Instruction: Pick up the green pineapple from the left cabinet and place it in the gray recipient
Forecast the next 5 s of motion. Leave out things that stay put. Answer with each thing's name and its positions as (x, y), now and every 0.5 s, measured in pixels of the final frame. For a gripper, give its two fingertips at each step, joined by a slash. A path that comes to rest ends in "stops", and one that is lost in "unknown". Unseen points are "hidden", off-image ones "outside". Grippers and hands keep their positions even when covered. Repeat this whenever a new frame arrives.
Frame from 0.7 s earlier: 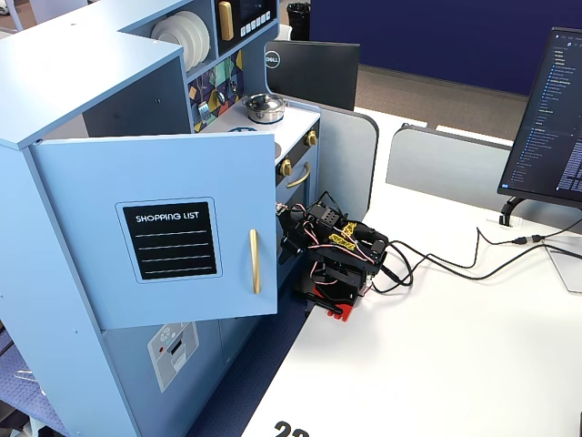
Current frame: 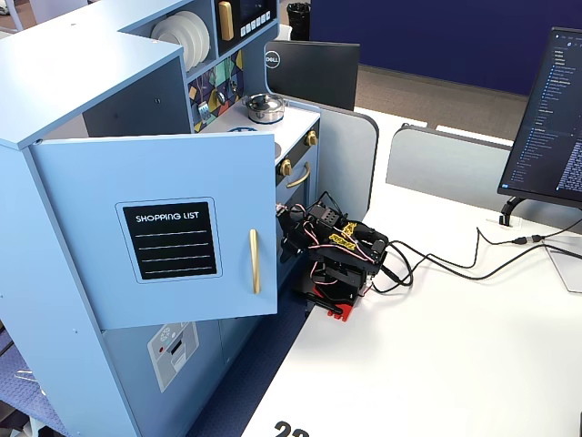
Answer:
green toy pineapple: hidden hidden hidden hidden hidden hidden (247, 132) (232, 133) hidden hidden hidden
black robot gripper: (280, 263)/(277, 260) (264, 261)/(260, 253) (248, 259)/(242, 245) (230, 256)/(224, 239) (209, 255)/(206, 244) (222, 235)/(220, 225) (238, 176)/(239, 167) (229, 143)/(232, 135) (217, 156)/(218, 143) (235, 180)/(235, 167) (273, 210)/(275, 205)

